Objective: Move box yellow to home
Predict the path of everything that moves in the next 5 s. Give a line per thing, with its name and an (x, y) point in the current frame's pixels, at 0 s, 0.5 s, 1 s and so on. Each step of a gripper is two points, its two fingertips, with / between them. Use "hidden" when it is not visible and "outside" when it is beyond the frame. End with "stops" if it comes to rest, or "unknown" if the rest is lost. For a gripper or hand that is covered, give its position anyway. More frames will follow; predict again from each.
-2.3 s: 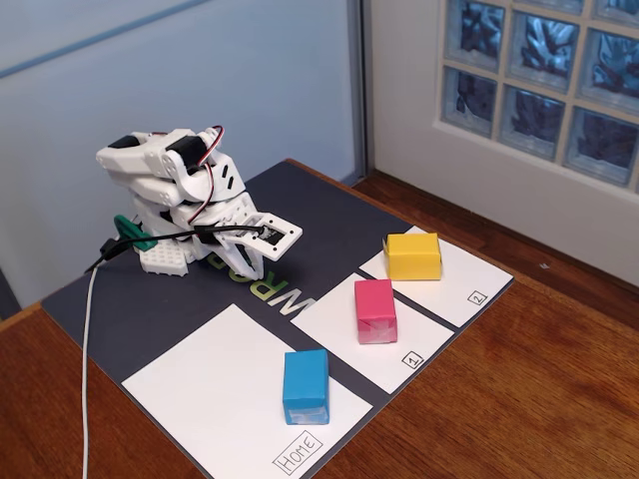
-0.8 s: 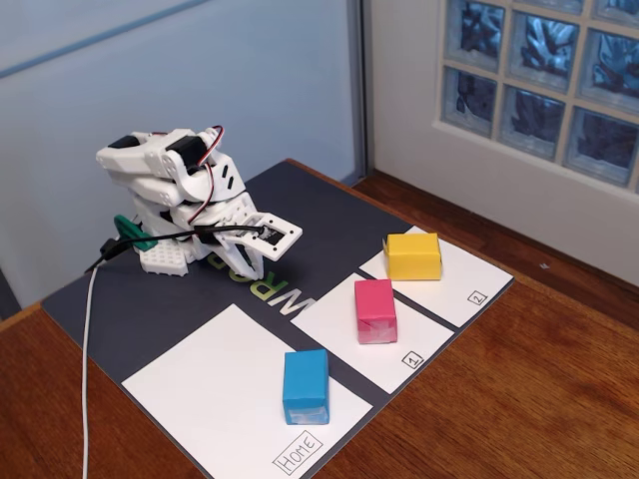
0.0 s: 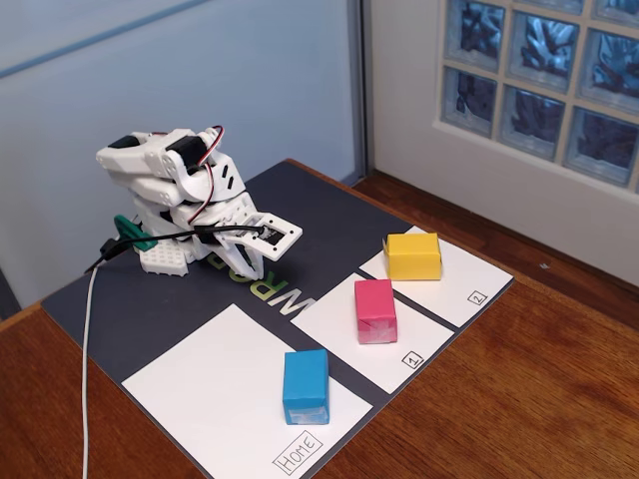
gripper: (248, 278)/(248, 278) (248, 278)/(248, 278) (250, 276)/(250, 276) (266, 250)/(266, 250) (325, 221)/(325, 221) (389, 207)/(389, 207) (417, 206)/(417, 206) (417, 207)/(417, 228) (417, 197)/(417, 223) (402, 200)/(400, 227) (397, 204)/(395, 231)

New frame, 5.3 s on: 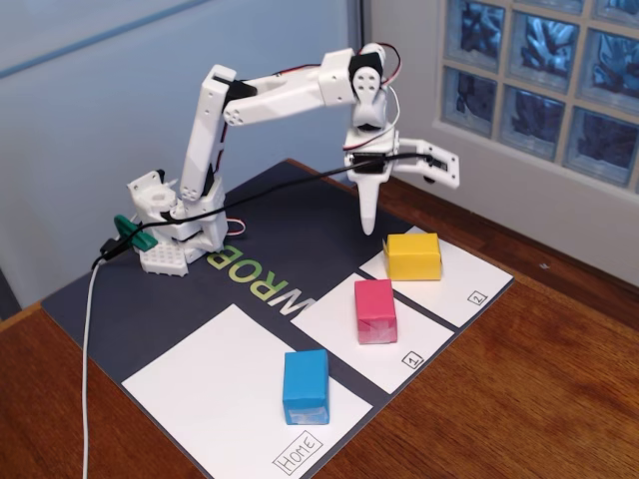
yellow box: (412, 256) (412, 256) (412, 256) (412, 256) (412, 256) (416, 255) (419, 251) (415, 224) (369, 188) (269, 231) (199, 312)
gripper: (374, 206)/(369, 233) (373, 210)/(367, 235) (398, 227)/(396, 253) (400, 227)/(400, 252) (405, 240)/(405, 266) (411, 257)/(411, 281) (415, 260)/(414, 279) (418, 228)/(418, 246) (378, 195)/(372, 213) (277, 232)/(254, 250) (207, 308)/(174, 323)

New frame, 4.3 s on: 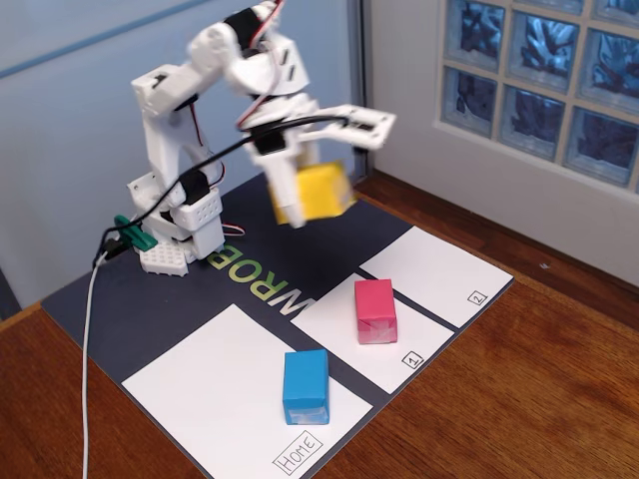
yellow box: (312, 193) (206, 289) (190, 345) (195, 387) stops
gripper: (321, 204)/(305, 223) (225, 283)/(194, 299) (206, 349)/(173, 362) (210, 391)/(178, 404) (210, 392)/(176, 405) (215, 383)/(165, 404) (209, 369)/(157, 389) (220, 317)/(191, 328) (253, 249)/(253, 249) (230, 247)/(230, 247) (237, 257)/(237, 257)

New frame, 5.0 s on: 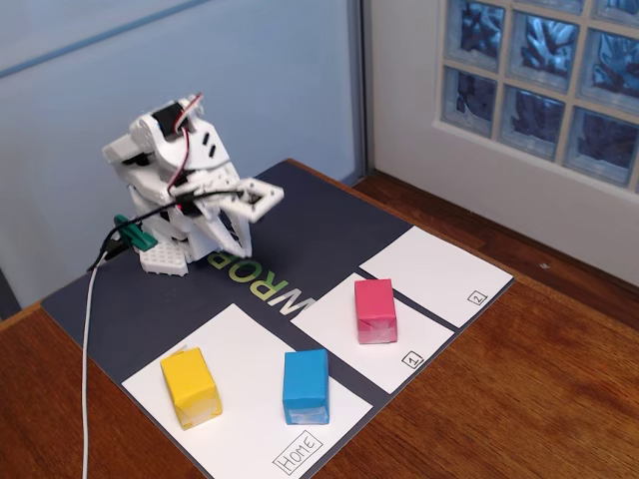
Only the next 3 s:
gripper: (237, 257)/(237, 257) (242, 282)/(242, 282) stops

